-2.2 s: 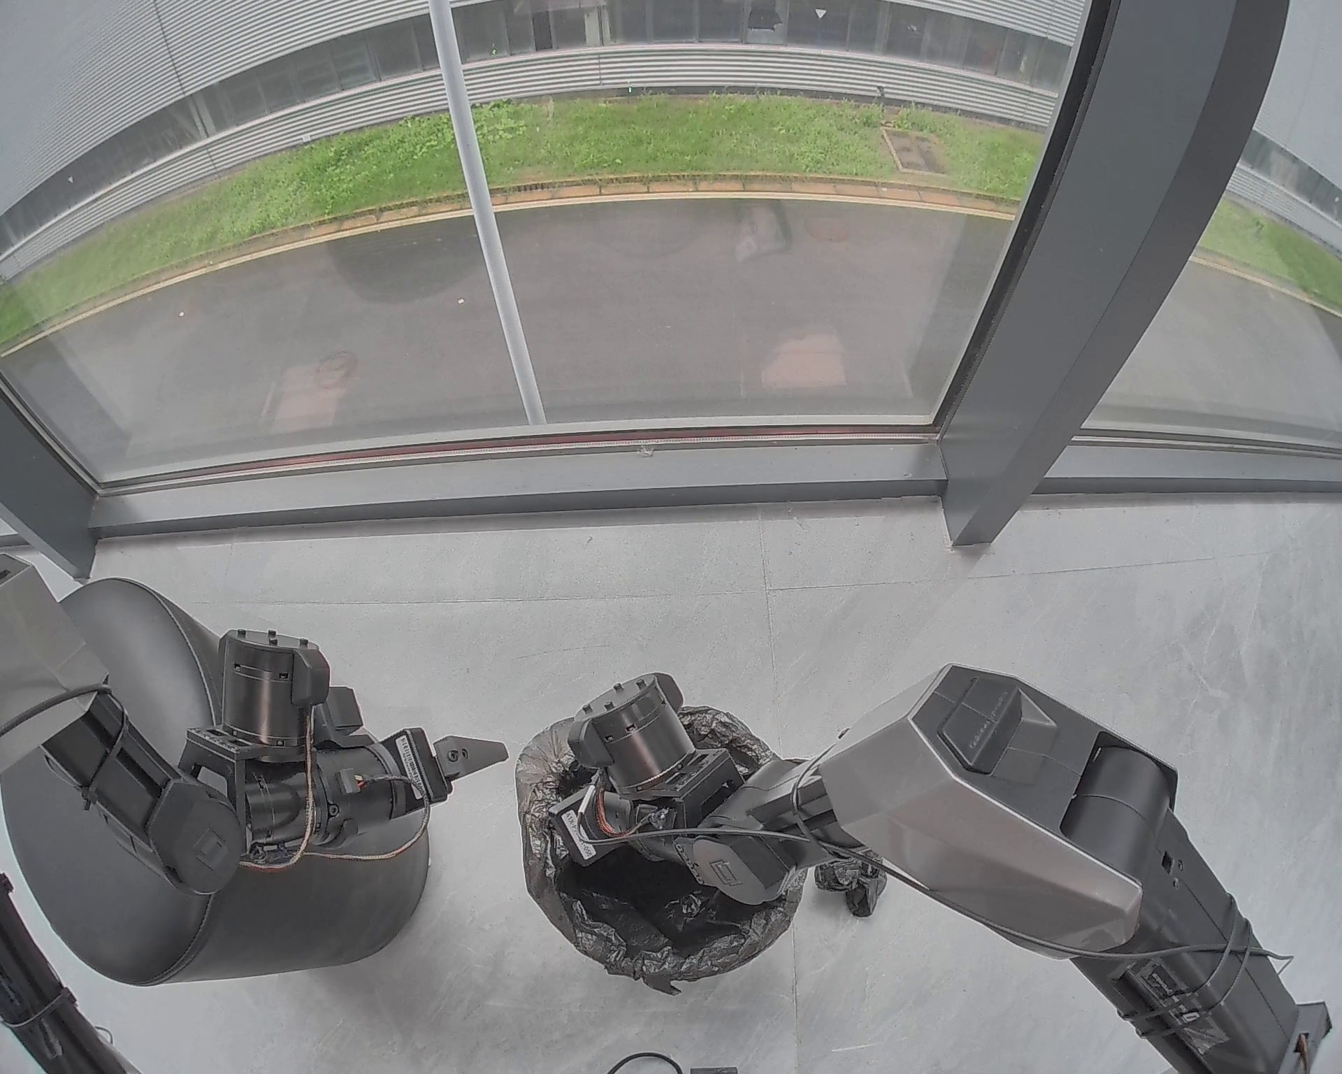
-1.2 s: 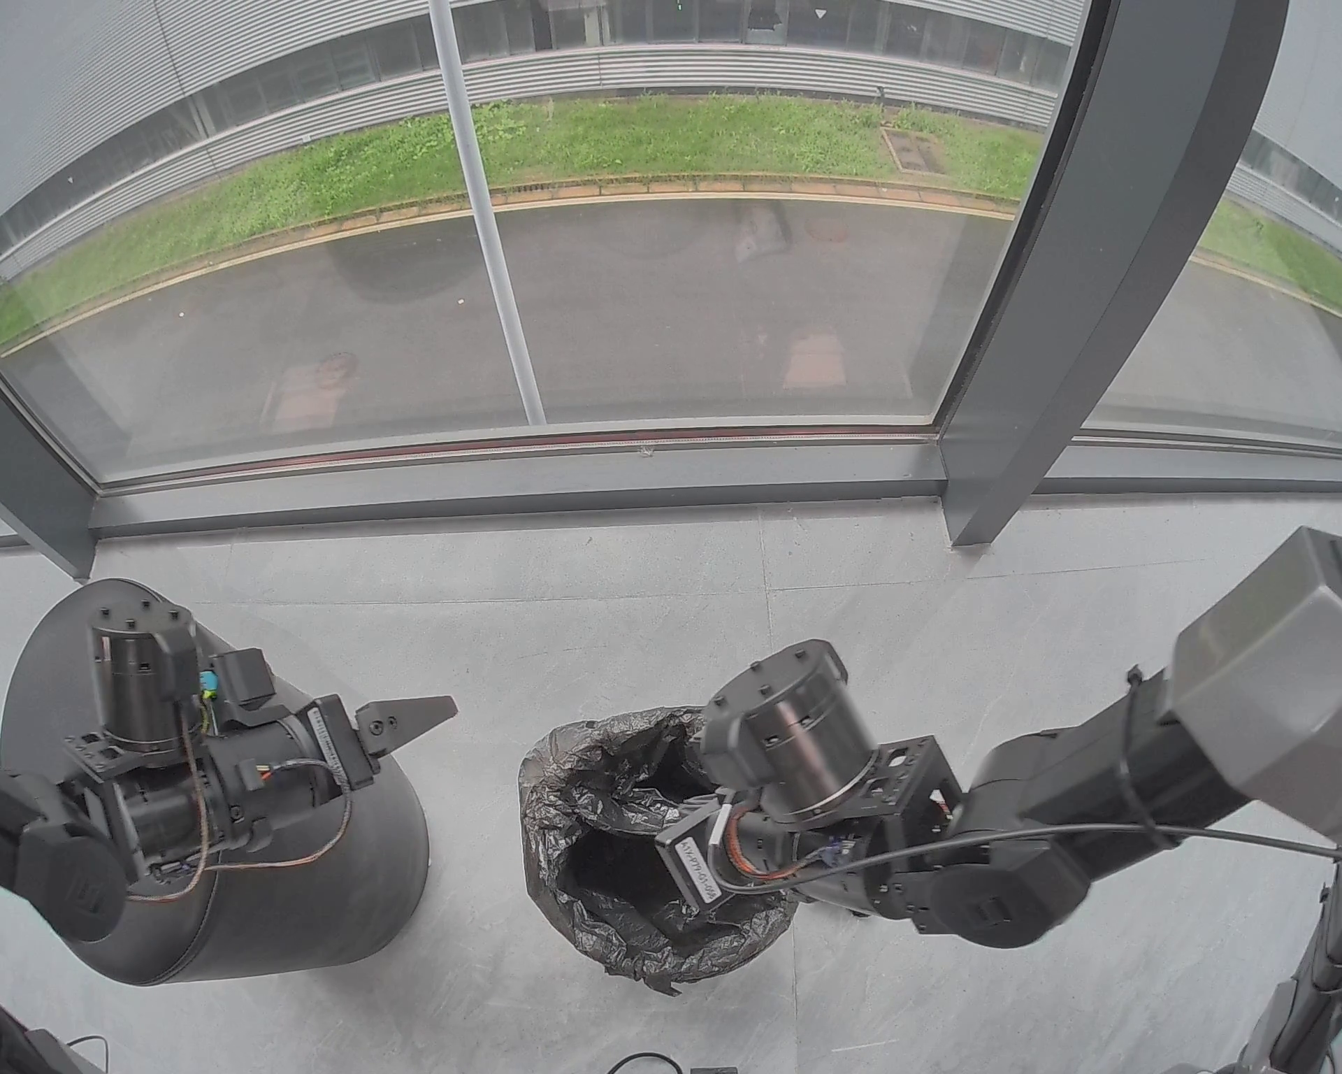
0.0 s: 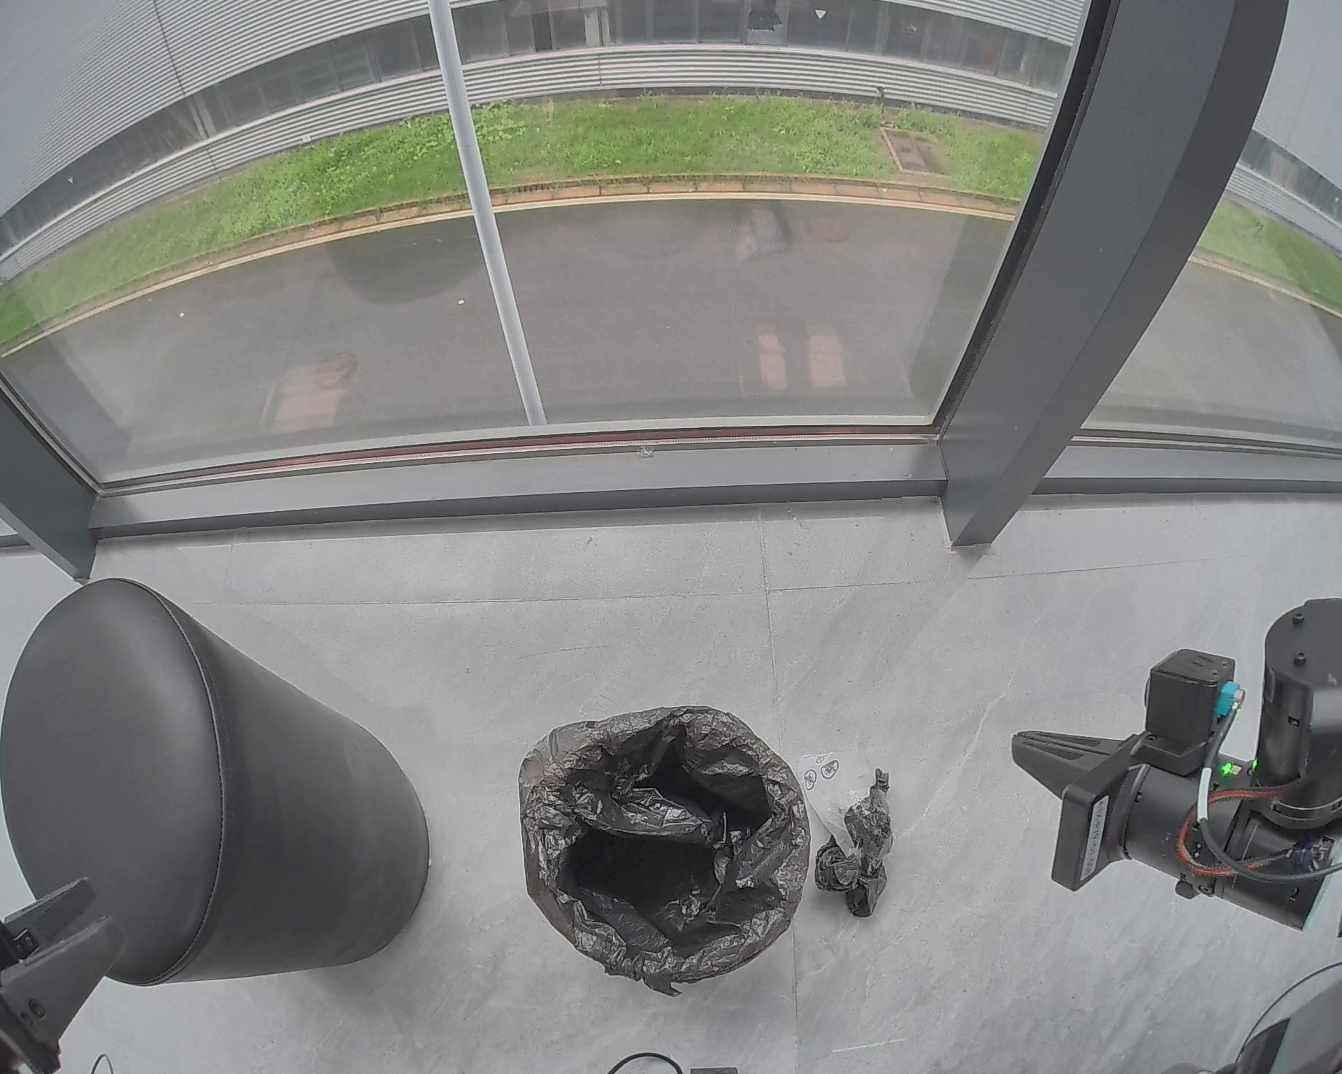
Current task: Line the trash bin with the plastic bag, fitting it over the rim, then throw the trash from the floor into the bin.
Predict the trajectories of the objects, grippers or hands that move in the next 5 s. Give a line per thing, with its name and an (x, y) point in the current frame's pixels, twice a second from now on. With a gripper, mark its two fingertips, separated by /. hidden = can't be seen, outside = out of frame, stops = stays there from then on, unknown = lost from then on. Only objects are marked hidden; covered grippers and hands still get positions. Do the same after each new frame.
robot's left gripper: (98, 892)/(119, 930) (89, 941)/(112, 986) (72, 939)/(129, 965) (60, 933)/(148, 961) (49, 915)/(138, 943) (60, 918)/(149, 955) stops
robot's right gripper: (1017, 741)/(1022, 739) (1142, 703)/(1146, 702) (1181, 697)/(1185, 696) (1215, 676)/(1219, 675) (1256, 679)/(1260, 677) (1137, 626)/(1142, 624) (867, 527)/(872, 525) (840, 567)/(845, 565) (834, 584)/(842, 581) (785, 631)/(893, 599) (805, 635)/(902, 606)

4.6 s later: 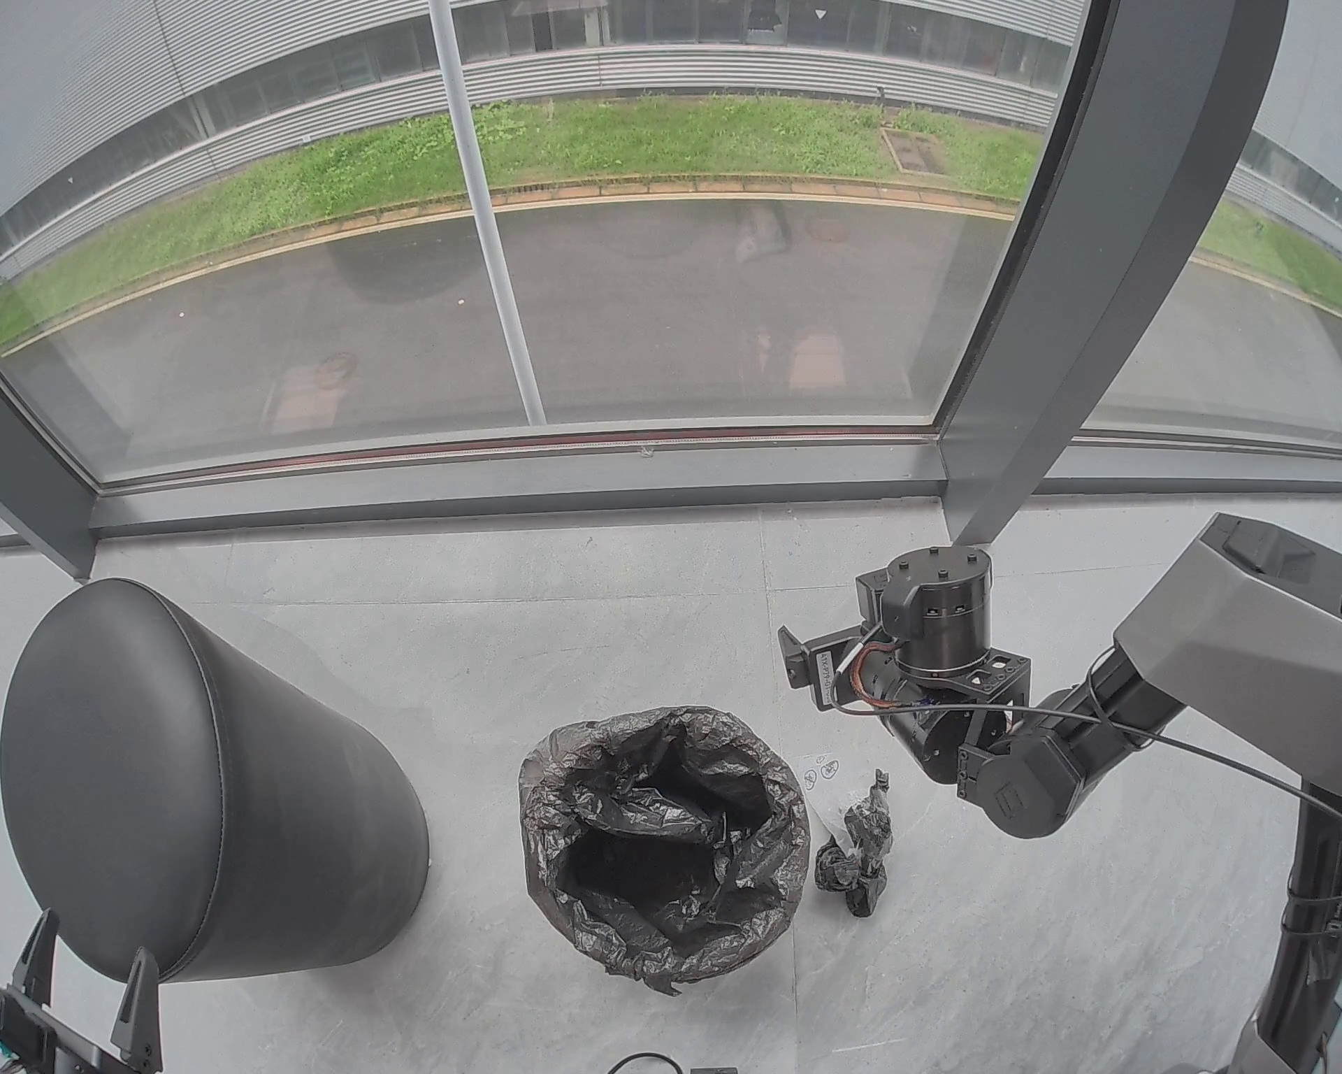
robot's right gripper: (789, 630)/(895, 600) (803, 637)/(899, 608) (778, 638)/(868, 608) (758, 632)/(842, 595) (771, 727)/(845, 683) (785, 770)/(858, 726) (794, 790)/(866, 746) (797, 814)/(866, 770) (799, 827)/(868, 783) (832, 809)/(837, 806) (833, 793)/(839, 790)

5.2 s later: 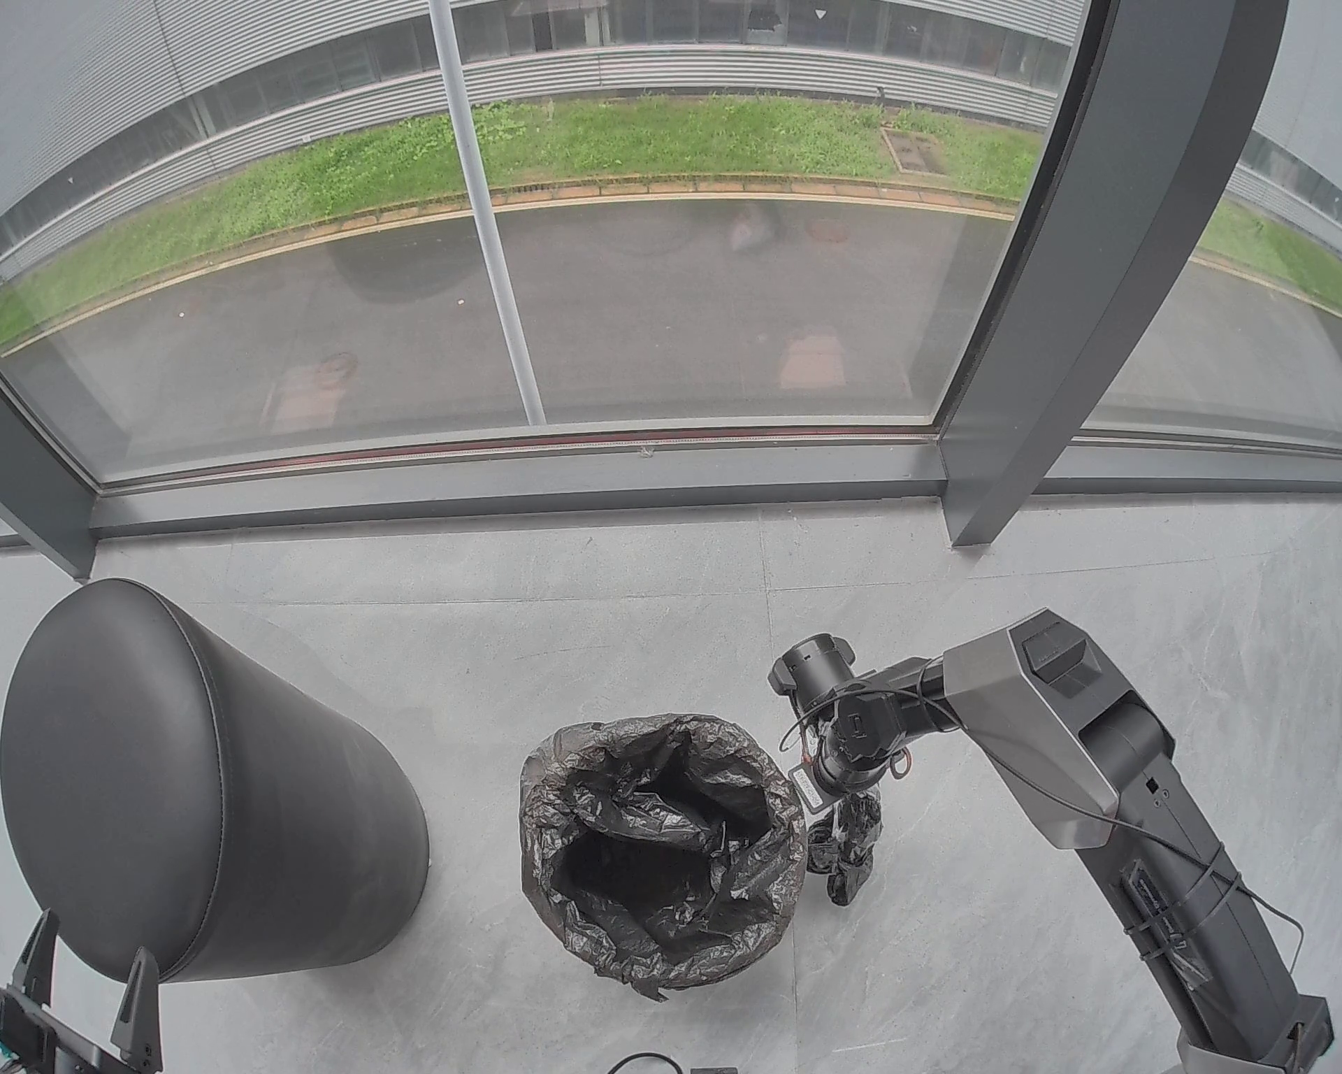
crumpled black and white plastic trash: (839, 824) (858, 746) (879, 655) (832, 604) (721, 657) hidden hidden hidden hidden hidden hidden
robot's right gripper: (836, 780)/(842, 776) (859, 710)/(865, 706) (897, 599)/(904, 595) (844, 523)/(852, 518) (721, 560)/(730, 554) (625, 672)/(634, 665) (594, 766)/(601, 759) (571, 823)/(634, 753) (565, 836)/(646, 747) (592, 826)/(650, 769) (661, 844)/(664, 841)

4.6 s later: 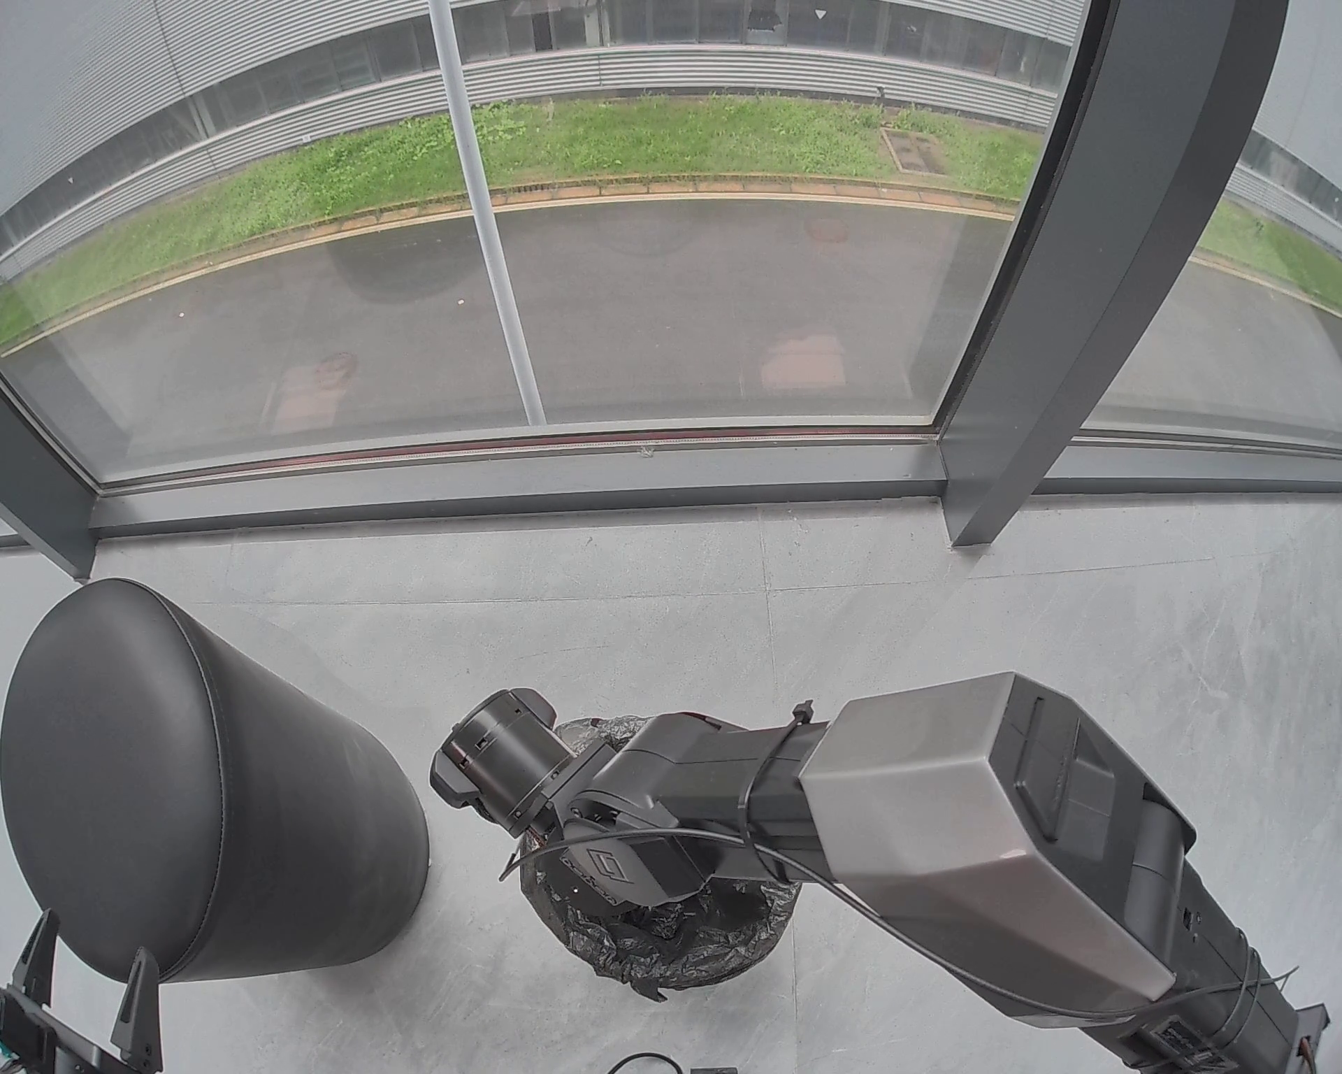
trash bin with black liner: (663, 852) (660, 865) (658, 875) (658, 875) (677, 866) (696, 858) (700, 852) stops
crumpled black and white plastic trash: hidden hidden (671, 883) (663, 883) (675, 873) (688, 862) (692, 856) (700, 843) stops
robot's right gripper: (615, 814)/(639, 790) (673, 866)/(676, 862) (716, 888)/(718, 885) (692, 848)/(694, 846) (727, 836)/(730, 833) (744, 823)/(746, 821) (744, 814)/(746, 812) (749, 795)/(752, 793) (716, 809)/(718, 807) stops

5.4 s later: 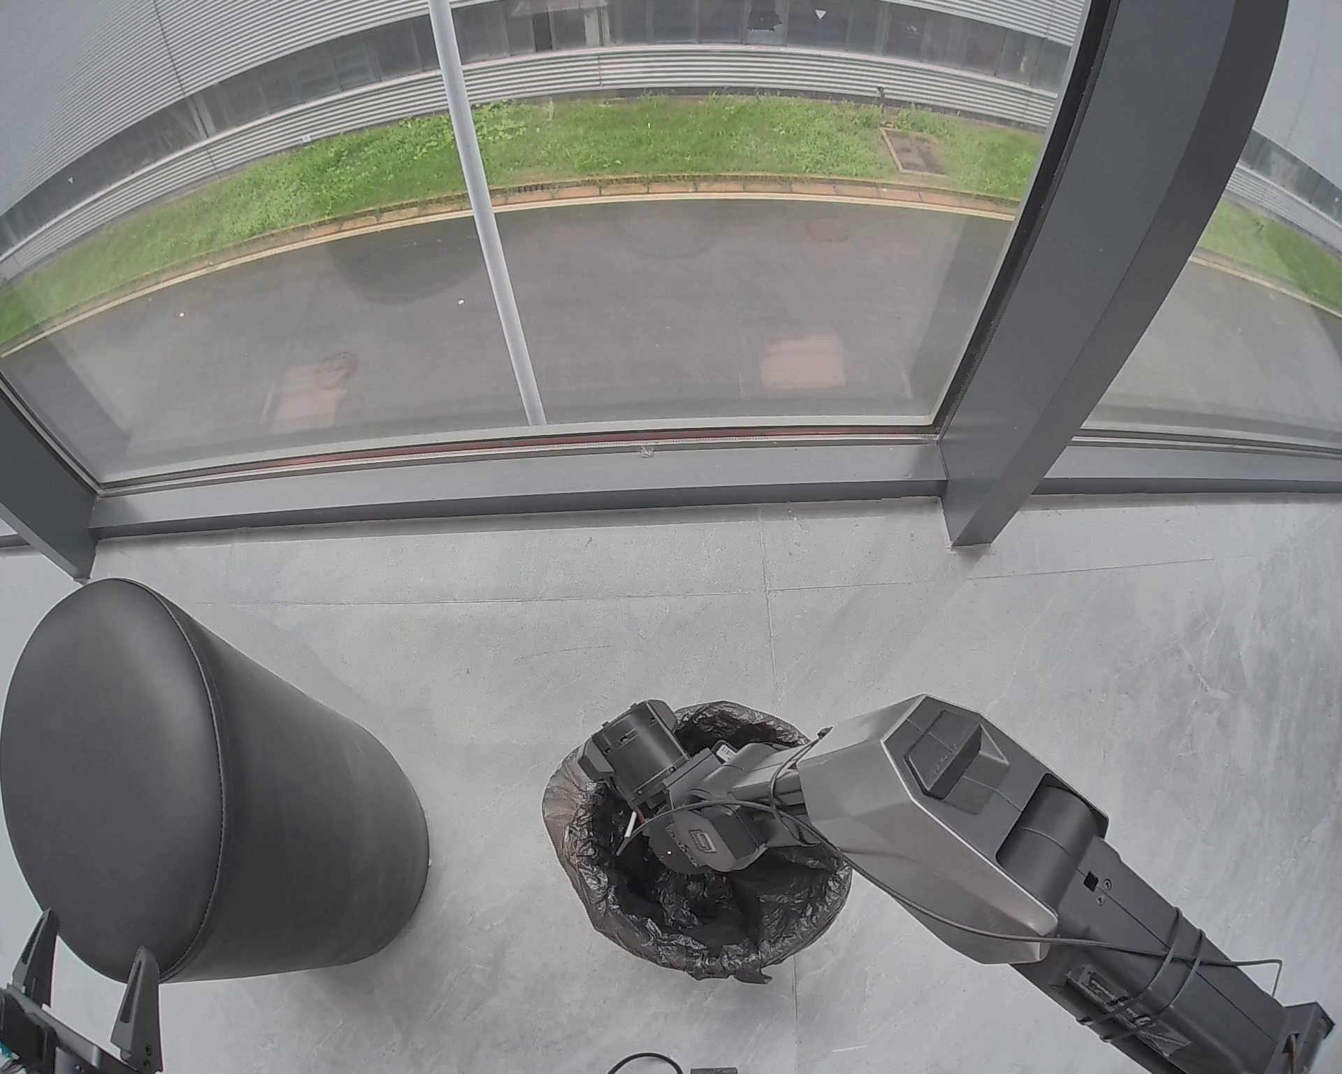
robot's right gripper: (712, 788)/(715, 785) (699, 755)/(701, 751) (627, 711)/(630, 706) (698, 524)/(703, 518) (1126, 339)/(1131, 335) outside outside outside outside outside outside

